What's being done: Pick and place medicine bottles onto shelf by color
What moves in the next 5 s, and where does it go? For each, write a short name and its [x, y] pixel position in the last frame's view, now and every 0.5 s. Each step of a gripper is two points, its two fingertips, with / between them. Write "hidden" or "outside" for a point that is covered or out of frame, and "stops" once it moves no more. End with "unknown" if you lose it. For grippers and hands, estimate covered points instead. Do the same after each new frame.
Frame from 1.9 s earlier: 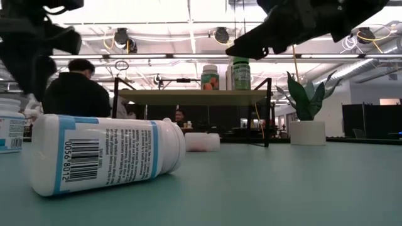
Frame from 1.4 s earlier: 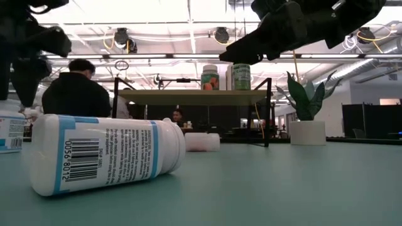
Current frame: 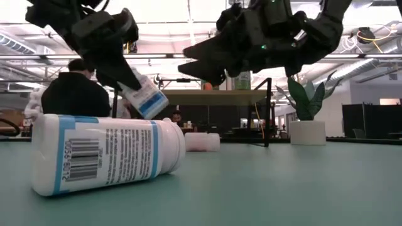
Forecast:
white bottle with blue label: [143, 94] [168, 68] [168, 64] [173, 45] [194, 15] [200, 9] [199, 37] [196, 51] [193, 63] stops
robot's left gripper: [142, 95]/[141, 89] [166, 71]/[166, 62] [169, 66]/[168, 56] [177, 49]/[175, 27] [199, 15]/outside [205, 15]/[206, 5] [198, 48]/[201, 45] [196, 65]/[196, 63] [193, 74]/[193, 71] stops
robot's right gripper: [182, 53]/[178, 69] [180, 63]/[177, 77] [178, 68]/[178, 76] [182, 48]/[182, 57] [205, 12]/[202, 22] [206, 9]/[203, 20] [205, 59]/[205, 68] [212, 22]/[211, 30] [191, 40]/[192, 46] [191, 47]/[191, 55] [188, 50]/[188, 58]

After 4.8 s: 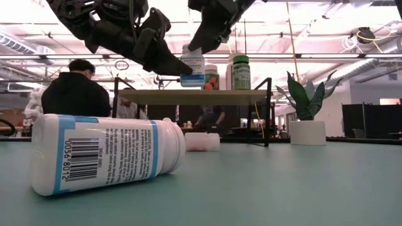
white bottle with blue label: [192, 65] [193, 65] [194, 52] [204, 59] [207, 71] [208, 76] stops
robot's left gripper: [193, 74]/[193, 72] [193, 74]/[193, 72] [192, 72]/[194, 68] [187, 80]/[191, 77] [188, 79]/[192, 76] [188, 79]/[192, 76] [188, 79]/[192, 76] [187, 79]/[192, 76] [187, 80]/[191, 78] [184, 86]/[188, 83] [184, 85]/[188, 83]
robot's right gripper: [189, 48]/[189, 57] [189, 51]/[189, 58] [191, 39]/[191, 44] [204, 51]/[205, 52] [203, 61]/[203, 61] [204, 67]/[204, 67] [203, 67]/[204, 66] [201, 65]/[202, 64] [195, 58]/[196, 54] [199, 80]/[201, 77] [204, 80]/[205, 79]

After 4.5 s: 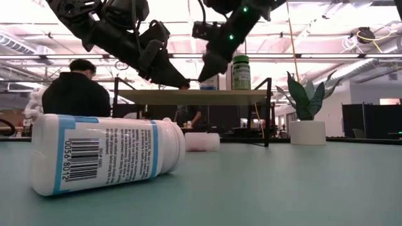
robot's left gripper: [184, 86]/[188, 83] [184, 85]/[188, 83] [184, 85]/[188, 83] [178, 77]/[184, 72] [173, 28]/[171, 13] outside outside outside outside outside [189, 8]/outside
robot's right gripper: [199, 80]/[201, 77] [204, 80]/[205, 79] [208, 80]/[208, 79] [208, 59]/[208, 59] [257, 9]/[255, 15] [354, 19]/[362, 34] outside outside outside outside [299, 17]/[300, 40]

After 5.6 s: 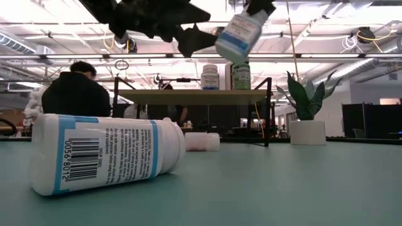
white bottle with blue label: [242, 33] [228, 26] [215, 20] [212, 9] [216, 15] [217, 22] [217, 21] [215, 32] [212, 51] [210, 75] [210, 75]
robot's left gripper: [220, 41]/[209, 19] [219, 52]/[215, 37] [214, 48]/[211, 40] [223, 4]/outside [229, 24]/[231, 16] [225, 36]/[228, 29] [225, 34]/[228, 27] [224, 39]/[228, 29] [200, 72]/[215, 66] [199, 74]/[213, 71] [198, 76]/[212, 72]
robot's right gripper: [248, 13]/[243, 25] [218, 23]/[213, 29] [217, 16]/[211, 22] outside outside/[218, 6] outside/[215, 10] [217, 3]/[214, 20] [216, 8]/[214, 17] [212, 43]/[212, 45] [208, 69]/[208, 69] [208, 68]/[208, 69]

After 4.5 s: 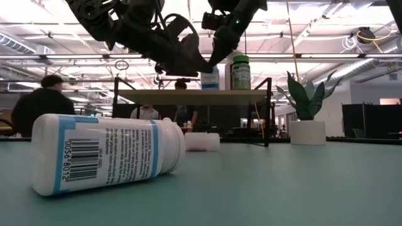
robot's left gripper: [199, 74]/[213, 71] [198, 76]/[212, 72] [198, 77]/[212, 74] [197, 79]/[211, 76] [182, 73]/[193, 70] [179, 75]/[186, 70] [173, 107]/[176, 100] [171, 104]/[177, 93] [152, 108]/[146, 96] [154, 111]/[151, 100] [141, 113]/[131, 102]
robot's right gripper: [208, 69]/[208, 69] [208, 68]/[208, 69] [207, 65]/[207, 67] [209, 53]/[210, 55] [220, 17]/[218, 24] [241, 31]/[235, 34] [256, 48]/[250, 50] [252, 63]/[239, 72] [212, 71]/[199, 79] [203, 71]/[186, 84] [176, 61]/[153, 87]

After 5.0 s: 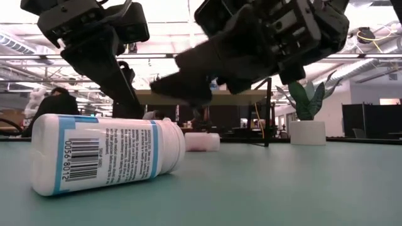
white bottle with blue label: [107, 153] [96, 153] [88, 152] [108, 122] [132, 84] [135, 87] [146, 66] [173, 25] [186, 9] [186, 5] [192, 2]
robot's left gripper: [141, 113]/[131, 102] [135, 101]/[125, 83] [124, 97]/[108, 76] [117, 96]/[97, 68] [156, 110]/[145, 69] [154, 111]/[138, 82] [162, 98]/[154, 79] [188, 34]/[190, 19] [201, 20]/[205, 8] [201, 9]/outside outside
robot's right gripper: [176, 61]/[153, 87] [156, 128]/[139, 143] [159, 143]/[143, 148] [167, 147]/[155, 139] [174, 89]/[164, 78] [177, 91]/[166, 76] [173, 61]/[168, 57] outside/[225, 6] outside/[217, 19] [196, 2]/[196, 27] outside/[194, 18]

